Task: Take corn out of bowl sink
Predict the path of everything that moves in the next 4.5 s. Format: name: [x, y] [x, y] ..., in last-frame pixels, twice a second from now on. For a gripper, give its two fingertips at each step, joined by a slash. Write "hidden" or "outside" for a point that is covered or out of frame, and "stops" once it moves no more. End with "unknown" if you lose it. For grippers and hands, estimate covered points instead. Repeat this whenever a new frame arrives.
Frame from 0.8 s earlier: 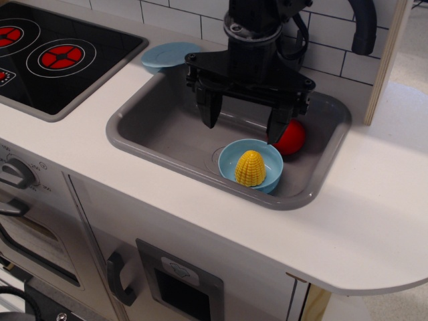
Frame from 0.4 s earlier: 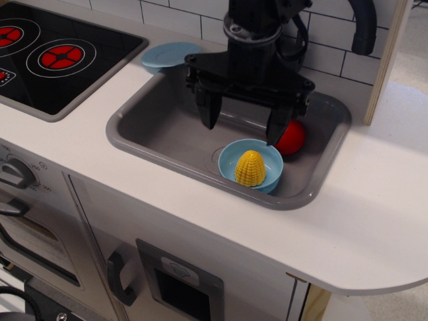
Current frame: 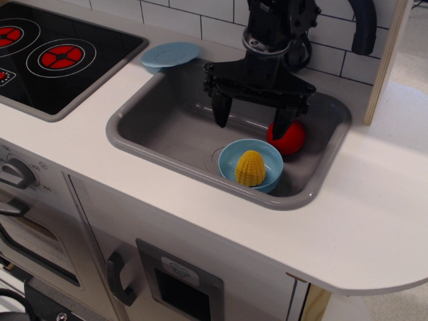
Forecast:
yellow toy corn: [250, 169] [249, 169] [245, 173] [246, 174] [254, 173] [244, 126] [220, 119] [199, 122] [198, 130] [198, 134]
black robot gripper: [221, 127]/[276, 140] [212, 138]/[262, 149] [215, 158]/[265, 170] [228, 170]/[270, 179] [241, 173]/[269, 177] [228, 126]/[258, 127] [205, 117]/[234, 119] [183, 119]/[211, 121] [177, 120]/[210, 124] [170, 114]/[215, 118]

